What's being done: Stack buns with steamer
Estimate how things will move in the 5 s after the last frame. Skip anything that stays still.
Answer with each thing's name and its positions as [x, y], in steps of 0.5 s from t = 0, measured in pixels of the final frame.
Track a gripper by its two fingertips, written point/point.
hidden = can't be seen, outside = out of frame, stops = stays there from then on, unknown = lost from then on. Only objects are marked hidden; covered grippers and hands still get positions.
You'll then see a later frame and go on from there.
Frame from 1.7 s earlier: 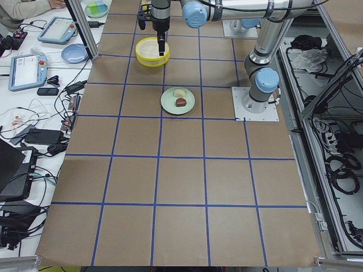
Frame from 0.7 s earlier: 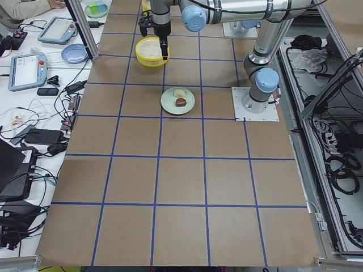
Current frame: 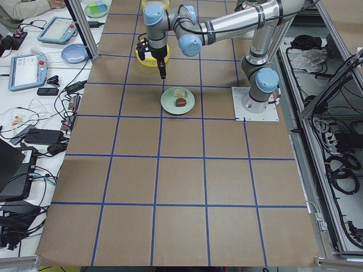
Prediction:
white bun: [179, 93] [179, 93] [179, 93] [179, 93] [179, 93] [180, 93] [179, 92] [171, 85] [164, 79] [157, 70] [151, 60]
robot's left gripper: [164, 77]/[161, 65] [165, 91]/[163, 79] [174, 96]/[173, 84] [178, 95]/[177, 83] [178, 96]/[179, 86] [179, 96]/[179, 88] [179, 96]/[179, 90] [175, 93]/[175, 92] [165, 82]/[165, 82] [150, 59]/[150, 59] [145, 47]/[144, 46]
robot's right gripper: outside outside outside outside outside outside outside [158, 1]/outside [159, 0]/outside outside outside

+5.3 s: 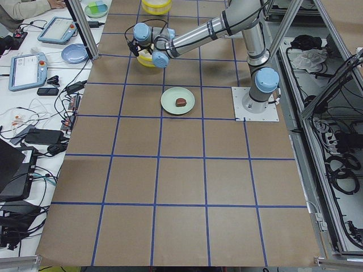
brown bun: [181, 103] [181, 103] [181, 103] [181, 103] [181, 103] [181, 103] [180, 102] [175, 100] [170, 97] [165, 92] [159, 86]
yellow steamer tray: [157, 3] [155, 5] [154, 9] [153, 18] [153, 28] [152, 37] [152, 40] [152, 42] stops
robot's left gripper: [148, 48]/[148, 48] [150, 51]/[144, 44] [144, 53]/[136, 40] [147, 78]/[142, 65] [165, 98]/[162, 86] [178, 104]/[175, 92] [181, 108]/[178, 97] [178, 106]/[177, 103] [171, 102]/[170, 100] [162, 94]/[161, 92] [155, 84]/[154, 83]
robot's right gripper: outside outside outside [155, 5]/[156, 4] [157, 18]/[158, 17] [160, 27]/[160, 27] [159, 31]/[160, 30] [158, 33]/[158, 32] stops

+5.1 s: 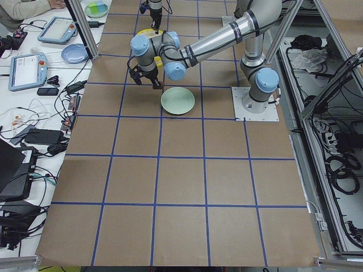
brown bun: [159, 86] [149, 62] [143, 43] [143, 39] [143, 41] [144, 42] stops
robot's left gripper: [154, 83]/[153, 82] [146, 64]/[145, 63] [137, 45]/[136, 44] [143, 36]/[141, 34] [148, 39]/[146, 37] [151, 42]/[142, 31] [145, 43]/[138, 30] [145, 58]/[142, 45] [158, 58]/[158, 46] [167, 52]/[167, 40] [170, 51]/[170, 39]
robot's right gripper: [158, 35]/[158, 34] [157, 35]/[158, 34] [157, 23]/[161, 16] [166, 1]/outside outside stops

